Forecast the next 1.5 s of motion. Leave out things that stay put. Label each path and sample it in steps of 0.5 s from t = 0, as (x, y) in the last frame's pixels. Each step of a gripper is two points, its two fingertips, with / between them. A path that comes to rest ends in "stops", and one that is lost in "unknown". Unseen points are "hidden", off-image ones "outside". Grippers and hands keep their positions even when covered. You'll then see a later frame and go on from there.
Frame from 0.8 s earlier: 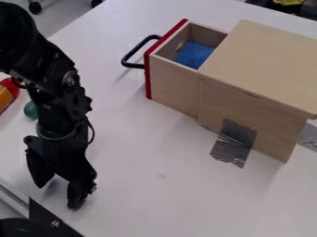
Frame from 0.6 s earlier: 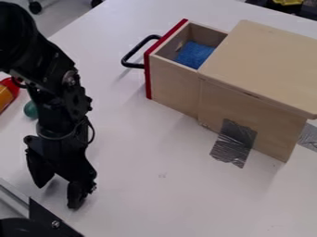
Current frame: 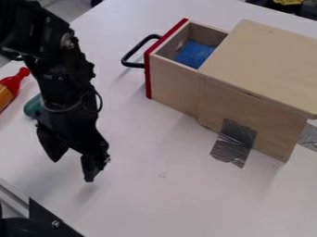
black robot gripper: (56, 160)/(89, 180) (67, 151)/(100, 171) (67, 140)/(101, 160) (68, 129)/(102, 148)

